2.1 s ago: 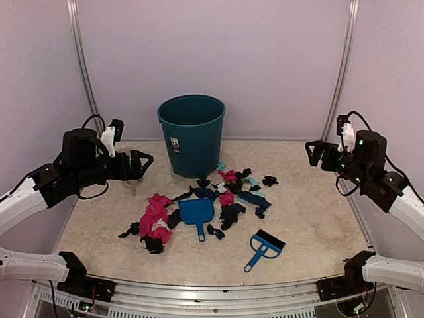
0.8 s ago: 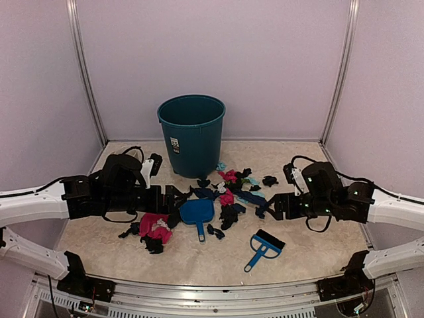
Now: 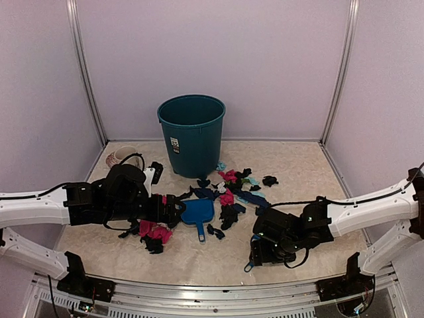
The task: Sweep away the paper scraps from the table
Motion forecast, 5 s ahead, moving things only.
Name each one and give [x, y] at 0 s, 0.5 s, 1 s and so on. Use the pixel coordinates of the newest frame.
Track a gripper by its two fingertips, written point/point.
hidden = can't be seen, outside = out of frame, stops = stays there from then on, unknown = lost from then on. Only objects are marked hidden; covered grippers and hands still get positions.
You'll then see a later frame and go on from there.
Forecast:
blue hand brush: [266, 247] [266, 247] [266, 246] [266, 242] [265, 239] [265, 238] [264, 238] [262, 237] [262, 234] [264, 216] [237, 205]
robot's left gripper: [160, 205]/[185, 207] [153, 204]/[177, 207] [152, 205]/[177, 208] [153, 207]/[178, 211] [156, 208]/[181, 213] [156, 207]/[181, 212] [156, 207]/[181, 211] [156, 207]/[181, 211] [157, 208]/[182, 213] [158, 200]/[183, 202] [158, 196]/[180, 197]
robot's right gripper: [250, 259]/[272, 258] [247, 261]/[270, 262] [249, 253]/[272, 256] [258, 238]/[280, 238] [255, 251]/[277, 247] [259, 252]/[280, 250] [259, 249]/[274, 248] [260, 248]/[268, 247] [266, 246]/[270, 245] [270, 227]/[274, 226] [244, 216]/[246, 213]

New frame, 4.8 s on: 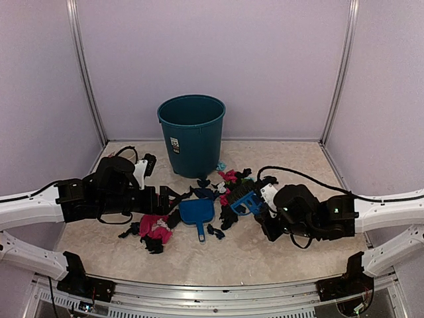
blue hand brush: [247, 202] [216, 211] [208, 212] [206, 214] [205, 216] [205, 217] [205, 217] [198, 209] [190, 200] stops
robot's left gripper: [157, 197]/[181, 198] [162, 193]/[182, 192] [189, 212]/[201, 214] [201, 225]/[210, 225] [205, 224]/[211, 223] [209, 220]/[210, 220] [206, 219]/[206, 219] [194, 211]/[195, 211] [190, 202]/[190, 202] stops
robot's right gripper: [256, 217]/[259, 215] [232, 222]/[233, 218] [225, 222]/[225, 218] [224, 223]/[225, 219] [225, 225]/[225, 221] [225, 225]/[225, 221] [227, 230]/[231, 208] [241, 202]/[254, 185] [234, 197]/[239, 193] [222, 197]/[221, 196] [219, 195]/[218, 195]

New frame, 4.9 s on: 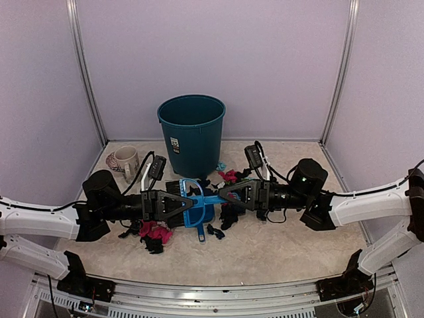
blue hand brush: [190, 201] [188, 200] [189, 201] [189, 200] [225, 186] [260, 184] [275, 189] [278, 192] [279, 193] [279, 194] [262, 197]
blue dustpan: [197, 214] [197, 214] [197, 214] [197, 214] [197, 214] [197, 214] [197, 214] [199, 213] [202, 212] [202, 208] [189, 184]
robot's left gripper: [192, 203]/[192, 203] [190, 200]/[189, 200] [190, 202]/[190, 202] [191, 202]/[190, 202] [184, 205]/[191, 203] [184, 223]/[205, 221] [192, 232]/[215, 232] [190, 235]/[208, 235] [193, 235]/[204, 235] [195, 233]/[200, 234] [186, 210]/[191, 209]
robot's right gripper: [220, 194]/[218, 194] [218, 196]/[217, 197] [217, 197]/[217, 197] [217, 196]/[217, 196] [242, 181]/[242, 181] [279, 184]/[280, 184] [289, 190]/[290, 190] [294, 192]/[294, 192] [294, 193]/[295, 193] [294, 194]/[294, 194] [284, 196]/[285, 196]

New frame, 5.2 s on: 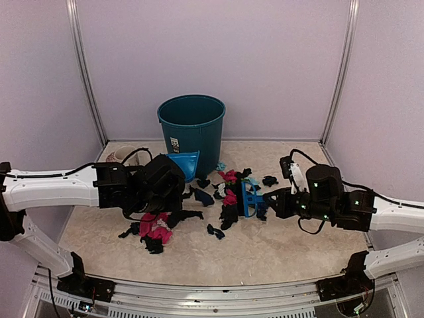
blue hand brush: [251, 199] [176, 213] [130, 223] [134, 229] [180, 216] [225, 204] [244, 192] [217, 200] [174, 224] [152, 242] [193, 225]
blue dustpan: [181, 170] [135, 147] [112, 141] [112, 146] [118, 149] [124, 151] [132, 151] [135, 151] [135, 150] stops
large pink scrap: [156, 219] [156, 219] [156, 219] [156, 219] [188, 215] [220, 210] [230, 211] stops
crumpled black scrap: [154, 244] [154, 244] [154, 244] [154, 244] [155, 244] [156, 244] [156, 244] [156, 244] [156, 244] [159, 244] [193, 230]
small twisted dark scrap: [215, 231] [215, 231] [215, 231] [215, 231] [223, 235] [231, 238] stops
white scrap: [160, 225] [160, 225] [160, 225] [160, 225] [196, 223] [230, 222] [237, 221] [237, 221] [237, 221] hidden [237, 221]
long navy scrap: [254, 199] hidden hidden hidden hidden hidden [264, 202] [264, 202] [264, 202] hidden hidden
robot's left gripper: [174, 199]/[179, 198] [135, 180]/[140, 179] [111, 172]/[116, 171] [110, 178]/[115, 177] [112, 179]/[116, 178] [120, 183]/[125, 182] [127, 182]/[131, 181] [130, 181]/[135, 181] [129, 180]/[133, 180] stops
robot's right gripper: [264, 197]/[265, 197] [195, 207]/[196, 206] [145, 216]/[145, 216] [147, 221]/[147, 221] [187, 210]/[187, 210] [237, 200]/[237, 200] [260, 185]/[260, 185] [242, 190]/[243, 190] [178, 220]/[179, 220] [165, 232]/[165, 232] [205, 216]/[205, 216]

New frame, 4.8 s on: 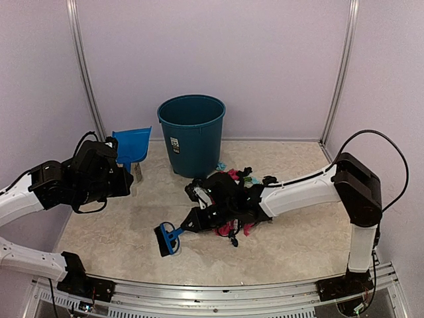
blue hand brush: [170, 238] [219, 212] [244, 201] [260, 189] [228, 182] [218, 183] [238, 187] [250, 169] [239, 151] [228, 158] [236, 170]
blue dustpan: [131, 147] [134, 148] [137, 149] [139, 150] [144, 155] [145, 159] [145, 160] [150, 163] [155, 166] [155, 172] [157, 176]
large pink scrap: [230, 213] [233, 213] [254, 208] [271, 204] stops
crumpled black scrap: [170, 242] [217, 218] [240, 210] [258, 203] stops
white scrap: [237, 221] [239, 220] [258, 217] [273, 215] stops
small pink scrap: [229, 175] [230, 175] [232, 173] [235, 171] [235, 171] [235, 171] [235, 171] [235, 171] [235, 171] [235, 171] [243, 170]
robot's left gripper: [127, 179]/[131, 178] [129, 180]/[133, 179] [129, 180]/[134, 180] [133, 180]/[138, 180] [137, 185]/[142, 185] [138, 189]/[142, 189] [138, 190]/[142, 190] [140, 192]/[144, 192] [145, 196]/[150, 196] [144, 202]/[148, 202] [144, 204]/[148, 205]
robot's right gripper: [183, 227]/[184, 227] [229, 204]/[230, 204] [264, 193]/[265, 193] [273, 184]/[274, 184] [235, 174]/[236, 175] [226, 178]/[227, 178] [249, 183]/[249, 183] [268, 173]/[268, 173] [249, 144]/[250, 145] [234, 151]/[235, 151] [244, 168]/[245, 168]

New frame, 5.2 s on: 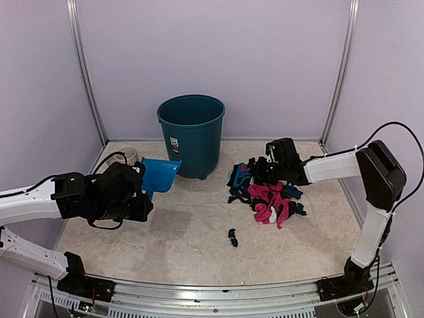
blue hand brush: [242, 175] [247, 178] [253, 180] [257, 192] [259, 196] stops
blue dustpan: [159, 177] [175, 204] [192, 232] [208, 246] stops
robot's left gripper: [147, 206]/[151, 207] [157, 222]/[161, 223] [169, 252]/[173, 254] [182, 263]/[186, 266] [185, 261]/[194, 270] [174, 258]/[192, 273] [174, 259]/[192, 272] [180, 259]/[197, 272] [185, 261]/[197, 270] [188, 262]/[195, 268] [190, 264]/[194, 267]
robot's right gripper: [252, 172]/[252, 172] [263, 166]/[263, 166] [268, 174]/[268, 174] [273, 187]/[273, 187] [273, 190]/[274, 190] [274, 192]/[274, 192] stops

